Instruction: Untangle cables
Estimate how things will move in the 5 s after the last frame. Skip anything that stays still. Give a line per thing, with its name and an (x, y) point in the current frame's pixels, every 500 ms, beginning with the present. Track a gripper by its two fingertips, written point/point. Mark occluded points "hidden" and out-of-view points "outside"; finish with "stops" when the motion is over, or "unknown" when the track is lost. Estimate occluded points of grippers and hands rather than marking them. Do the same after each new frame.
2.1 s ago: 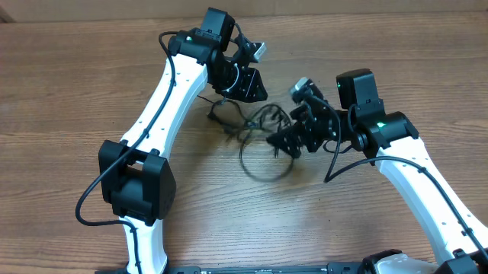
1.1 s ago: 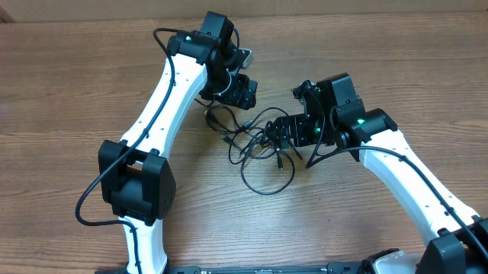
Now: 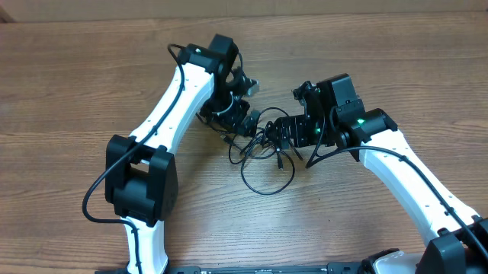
thick black USB cable: (248, 128) (248, 128) (248, 128) (249, 130) (245, 125) (244, 122) (246, 121) (248, 119) (250, 118) (242, 113) (239, 112)
thin black USB cable: (261, 159) (261, 159) (261, 159) (263, 160) (261, 152) (260, 147) (261, 145) (264, 143) (267, 140) (260, 134) (258, 133)
looped black cable: (255, 140) (255, 140) (255, 140) (254, 141) (252, 134) (250, 130) (252, 130) (255, 130) (257, 130) (249, 125) (245, 126)
robot's left gripper: (225, 122)/(254, 134) (239, 131)/(261, 147) (241, 132)/(261, 146) (246, 147)/(258, 156) (250, 146)/(250, 146) (254, 132)/(254, 132) (265, 130)/(265, 130) (271, 132)/(271, 132) (266, 125)/(266, 125) (233, 106)/(233, 106) (264, 120)/(264, 120)
robot's right gripper: (270, 134)/(300, 129) (269, 132)/(299, 128) (270, 132)/(300, 128) (270, 132)/(300, 127) (271, 131)/(299, 127) (272, 126)/(301, 121) (268, 120)/(288, 116) (274, 117)/(279, 116) (272, 116)/(272, 116) (265, 117)/(268, 115) (264, 113)/(284, 107)

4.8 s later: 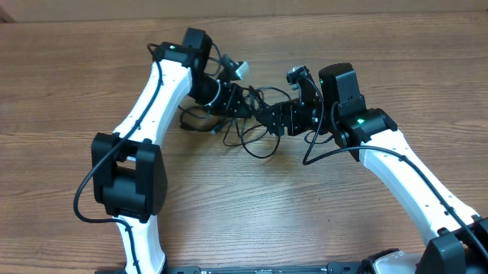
thick black USB cable: (236, 110) (244, 116) (247, 118) (250, 119) (250, 118) (243, 115) (239, 113) (239, 114) (238, 115) (237, 115) (241, 118)
thin black USB cable: (254, 129) (265, 139) (266, 139) (267, 140) (266, 139) (258, 137) (252, 136) (249, 137) (242, 137) (235, 138) (234, 138)
looped black cable: (242, 122) (250, 132) (252, 133) (253, 133) (252, 134) (249, 132) (248, 129) (249, 128) (247, 129) (245, 131) (250, 133)
robot's left gripper: (252, 115)/(252, 115) (266, 122)/(266, 122) (272, 122)/(272, 122) (279, 126)/(279, 126) (283, 128)/(284, 129) (255, 116)/(255, 116) (243, 110)/(244, 110) (243, 107)/(246, 107) (244, 98)/(247, 97) (236, 94)/(239, 93) (228, 96)/(229, 95)
robot's right gripper: (260, 116)/(279, 110) (269, 108)/(289, 105) (274, 108)/(291, 107) (282, 107)/(288, 107) (285, 107)/(286, 107) (276, 105)/(276, 105) (255, 108)/(255, 108) (253, 134)/(253, 134) (261, 154)/(261, 154) (271, 159)/(271, 159) (277, 126)/(277, 126)

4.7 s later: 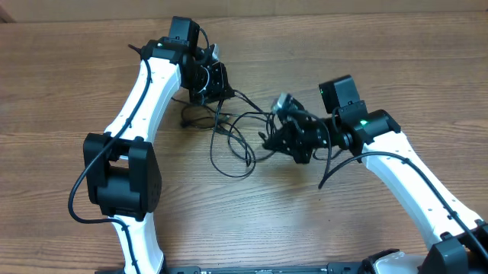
thick black USB cable: (236, 116) (243, 119) (251, 122) (258, 125) (258, 125) (258, 125) (258, 125) (257, 128) (284, 126) (290, 144) (291, 156)
thin black USB cable: (233, 138) (235, 139) (238, 139) (240, 140) (240, 140) (240, 140) (240, 140) (240, 140) (269, 139) (271, 159) (269, 169)
looped black cable: (245, 132) (254, 134) (264, 136) (273, 138) (273, 138) (273, 138) (273, 138) (273, 138) (295, 136) (297, 150) (296, 158)
robot's left gripper: (230, 95)/(232, 94) (228, 96)/(229, 95) (226, 97)/(228, 96) (206, 105)/(237, 94) (203, 111)/(236, 104) (203, 112)/(238, 110) (196, 110)/(231, 106) stops
robot's right gripper: (265, 142)/(265, 142) (294, 124)/(294, 124) (299, 124)/(326, 127) (296, 124)/(329, 128) (292, 130)/(327, 132) (265, 135)/(294, 129) (251, 133)/(277, 134) (253, 136)/(253, 136) (272, 115)/(272, 115) (302, 52)/(302, 52) (308, 83)/(327, 80)

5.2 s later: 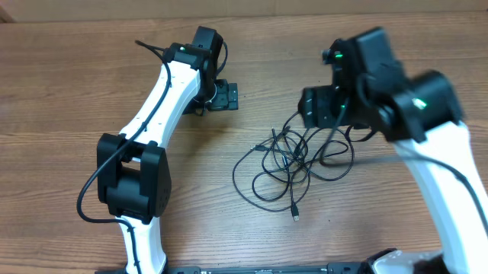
thick black USB cable: (291, 158) (291, 158) (293, 158) (292, 132) (288, 71) (294, 47) (301, 31) (338, 25) (340, 23) (354, 32) (391, 43)
looped black cable: (296, 158) (296, 158) (296, 158) (294, 156) (289, 150) (284, 145) stops
robot's right gripper: (303, 111)/(341, 108) (295, 142)/(330, 157) (305, 149)/(306, 150) (292, 118)/(292, 118) outside outside outside outside outside outside outside

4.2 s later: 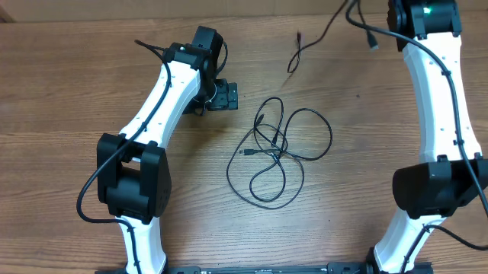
thick black USB cable: (334, 27) (371, 37) (408, 48) (431, 55) (431, 55) (431, 55) (430, 52) (429, 46) stops
robot's right gripper: outside outside outside (437, 58)/(461, 80) (395, 80)/(428, 91) (370, 97)/(403, 105) (375, 85)/(407, 94) (382, 58)/(413, 68) (382, 51)/(412, 60) (385, 34)/(418, 42) (313, 60)/(349, 57)

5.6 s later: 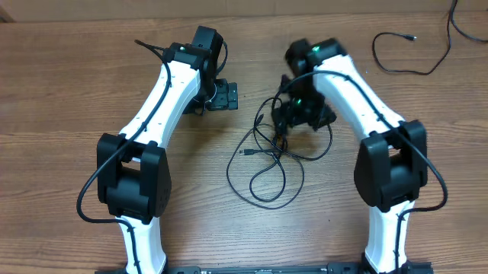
thin black USB cable: (265, 165) (265, 165) (265, 165) (265, 165) (265, 165) (265, 165) (266, 164) (280, 141) (312, 98) (321, 123) (322, 148)
robot's right gripper: (281, 137)/(314, 128) (256, 149)/(286, 133) (262, 155)/(293, 138) (250, 201)/(276, 178) (238, 204)/(257, 181) (241, 204)/(251, 186) (245, 198)/(245, 198) (266, 138)/(266, 138) (344, 61)/(344, 61) (341, 62)/(341, 62) (331, 112)/(367, 114)

